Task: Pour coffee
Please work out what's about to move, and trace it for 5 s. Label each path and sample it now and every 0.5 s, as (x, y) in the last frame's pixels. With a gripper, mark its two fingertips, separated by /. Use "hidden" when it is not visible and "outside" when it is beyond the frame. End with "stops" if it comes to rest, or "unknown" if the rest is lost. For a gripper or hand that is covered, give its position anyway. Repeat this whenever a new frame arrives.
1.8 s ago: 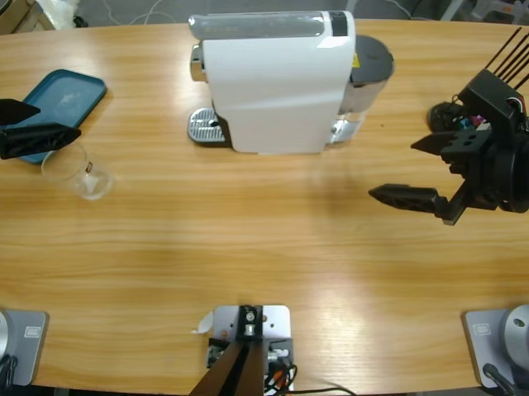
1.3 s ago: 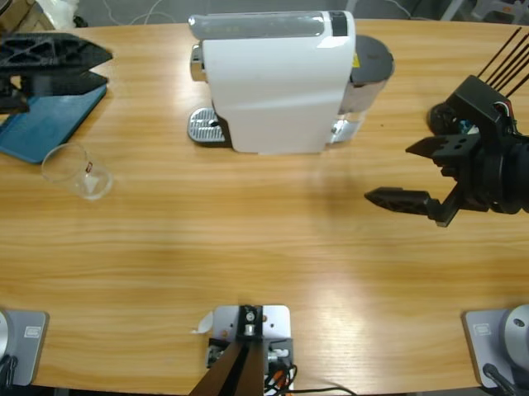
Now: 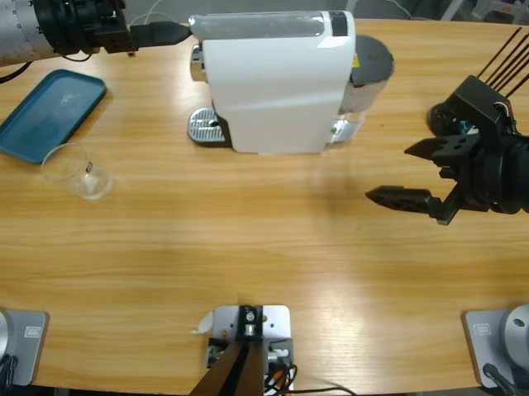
silver coffee machine lever: (256, 26) (266, 17) (276, 8) (311, 7) stops
robot's left gripper: (172, 17)/outside (181, 23)/(181, 23) (180, 19)/(180, 19) outside (1, 25)/(33, 27) outside outside outside outside stops
robot's right gripper: (388, 194)/(424, 153) (397, 184)/(416, 162) (402, 179)/(407, 173) (391, 192)/(416, 161) (415, 173)/(448, 144) outside (502, 93)/outside (485, 103)/(527, 110) (482, 104)/(523, 111) (484, 110)/(513, 115) (491, 106)/(505, 109)

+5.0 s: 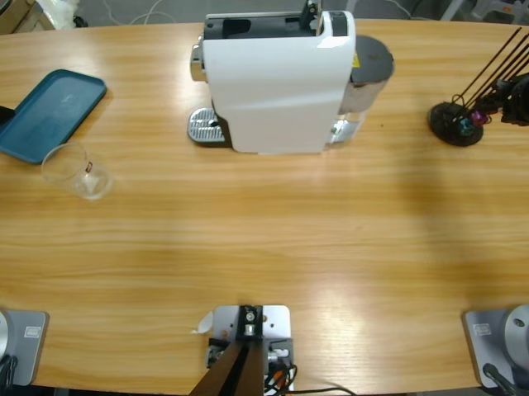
red coffee capsule: hidden hidden hidden hidden (467, 23) (284, 49) (219, 24) (207, 9) (219, 9) (225, 16) (228, 21)
robot's right gripper: (491, 106)/(505, 109) (498, 107)/(502, 107) outside outside (507, 68)/(509, 61) (301, 41)/(301, 33) (231, 8)/(232, 1) (238, 13)/(238, 8) (233, 6)/(233, 1) (245, 10)/(245, 5) (240, 48)/outside

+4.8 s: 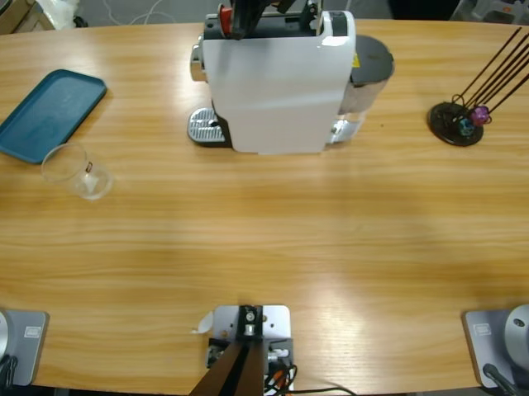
robot's right gripper: (242, 29)/outside (244, 48)/outside outside outside outside outside outside outside outside outside outside

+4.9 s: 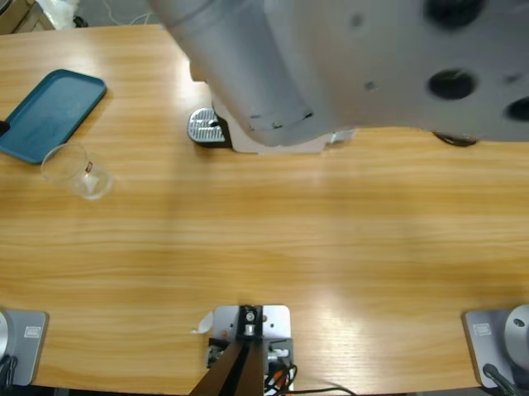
robot's left gripper: outside outside outside outside outside outside (6, 115)/(58, 124) (19, 139)/(71, 138) (36, 152)/(87, 147) (7, 145)/(64, 139) (12, 172)/(69, 162)
robot's right gripper: outside (211, 5)/(211, 5) (216, 17)/(216, 17) (216, 34)/(216, 34) outside (446, 185)/(498, 125) (456, 202)/(502, 142) (453, 205)/(498, 145) (452, 206)/(498, 148) (453, 213)/(498, 156) (479, 230)/(518, 170)

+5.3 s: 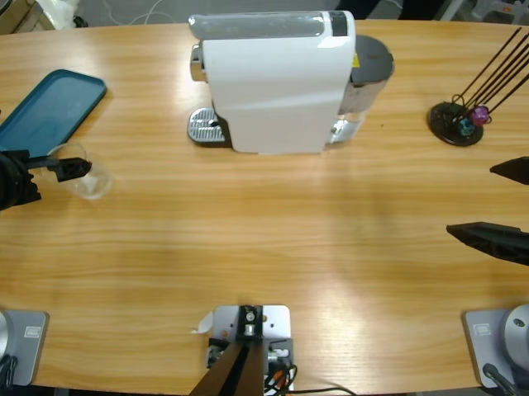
clear glass cup: (77, 172) (82, 165) (96, 147) (110, 130) (154, 116) (174, 106) (194, 107) stops
robot's left gripper: (19, 177)/(78, 169) (38, 177)/(79, 173) (53, 173)/(79, 172) (72, 122)/(91, 129) (126, 97)/(141, 108) (157, 93)/(171, 104) (174, 91)/(188, 103) (175, 85)/(205, 114) (137, 84)/(170, 118) outside outside
robot's right gripper: (482, 232)/(520, 172) (483, 234)/(521, 174) (483, 236)/(521, 175) (490, 236)/(527, 175) (491, 236)/(527, 175) (491, 236)/(527, 175) (491, 236)/(527, 175) (491, 236)/(527, 175) (491, 236)/(527, 175) (460, 169)/(471, 158) (427, 17)/(427, 17)

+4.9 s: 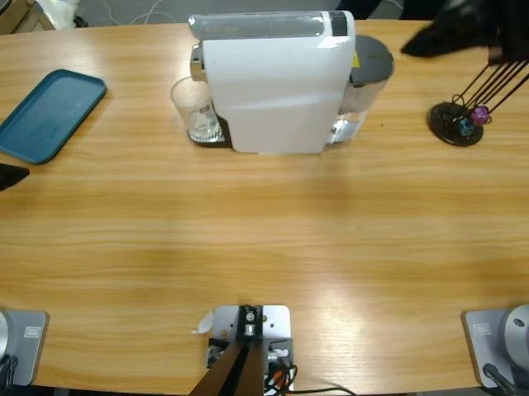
robot's left gripper: outside outside/(26, 182) outside/(29, 179) outside/(29, 179) outside/(29, 179) outside/(29, 179) outside/(29, 179) outside/(29, 179) outside/(29, 179) outside/(29, 179) outside/(33, 178)
robot's right gripper: (433, 32)/(433, 32) outside outside outside outside (354, 1)/(354, 1) (344, 9)/(344, 9) (346, 12)/(346, 12) (355, 8)/(355, 8) outside (463, 159)/(515, 108)

